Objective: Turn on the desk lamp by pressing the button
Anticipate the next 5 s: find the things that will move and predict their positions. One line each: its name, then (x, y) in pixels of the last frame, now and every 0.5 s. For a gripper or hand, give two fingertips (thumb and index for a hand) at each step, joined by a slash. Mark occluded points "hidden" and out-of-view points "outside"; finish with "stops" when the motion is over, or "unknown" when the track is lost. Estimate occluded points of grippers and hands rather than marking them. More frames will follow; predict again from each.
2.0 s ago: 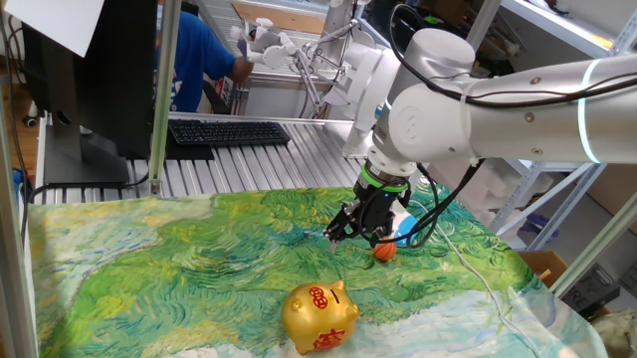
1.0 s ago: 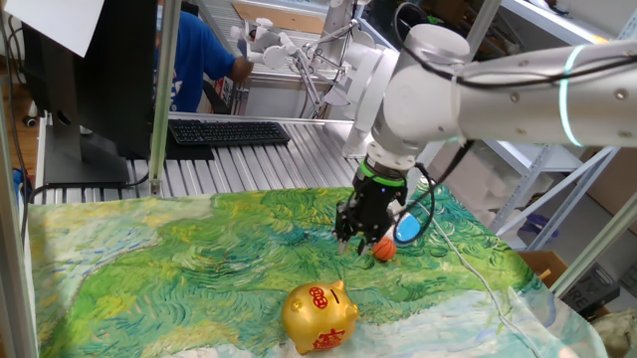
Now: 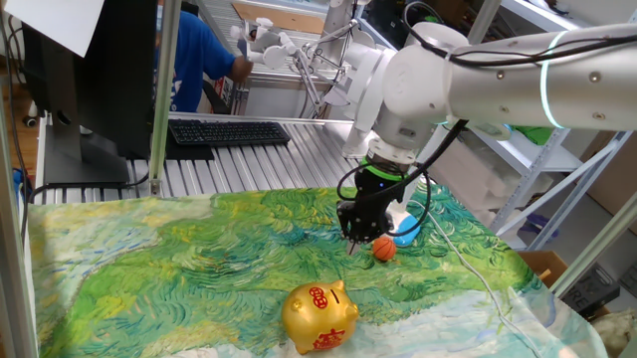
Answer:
operator's gloved hand: (247, 32)/(258, 30) (247, 29)/(258, 27) (249, 28)/(260, 27) (256, 27)/(266, 28) (258, 24)/(269, 27) (258, 24)/(269, 27) (257, 27)/(268, 29) (256, 26)/(267, 28) (253, 21)/(264, 22) (246, 14)/(258, 15) (246, 15)/(258, 16)
gripper: (347, 254)/(347, 254) (348, 249)/(348, 249) (351, 239)/(351, 239) (362, 232)/(362, 232) (366, 229)/(366, 229) stops

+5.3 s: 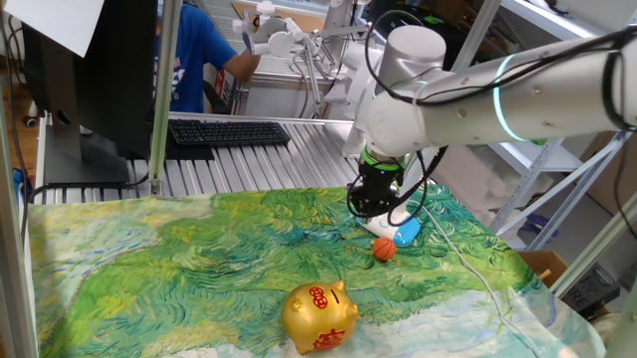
operator's gloved hand: (247, 16)/(259, 17) (249, 16)/(260, 17) (250, 17)/(262, 18) (254, 17)/(265, 18) (257, 19)/(269, 20) (260, 21)/(272, 22) (263, 24)/(274, 25) (264, 25)/(276, 26) stops
gripper: (363, 222)/(363, 222) (361, 214)/(361, 214) (362, 209)/(362, 209) (365, 205)/(365, 205) (368, 202)/(368, 202) (372, 204)/(372, 204) (375, 206)/(375, 206) (378, 208)/(378, 208) stops

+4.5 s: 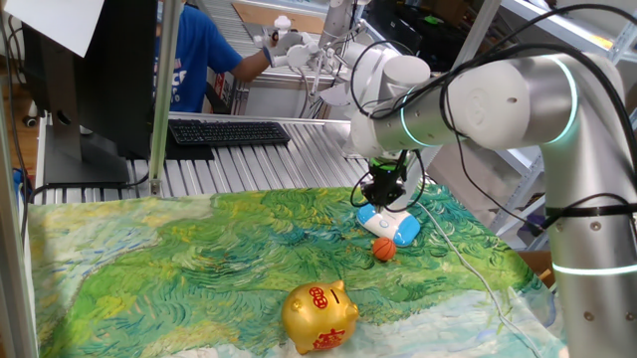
operator's gloved hand: (266, 30)/(278, 31) (266, 30)/(278, 31) (262, 24)/(274, 26) (252, 15)/(264, 16) (249, 13)/(260, 13) (247, 13)/(259, 13) (246, 13)/(258, 13) (243, 14)/(255, 14) stops
gripper: (377, 211)/(377, 211) (376, 212)/(376, 212) (375, 212)/(375, 212) (375, 212)/(375, 212) (376, 213)/(376, 213) (376, 213)/(376, 213) (372, 213)/(372, 213) (370, 214)/(370, 214) (365, 216)/(365, 216) stops

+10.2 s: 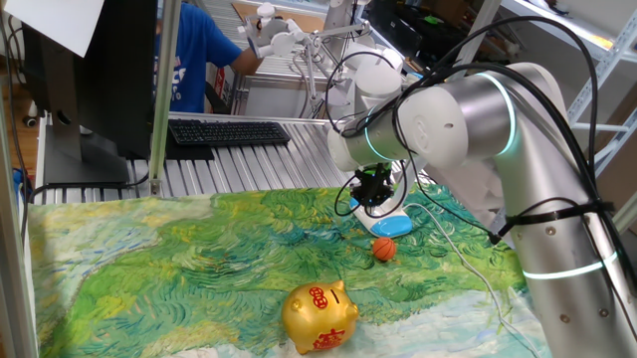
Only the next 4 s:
operator's gloved hand: (249, 19)/(261, 19) (249, 20)/(261, 20) (247, 12)/(259, 10) stops

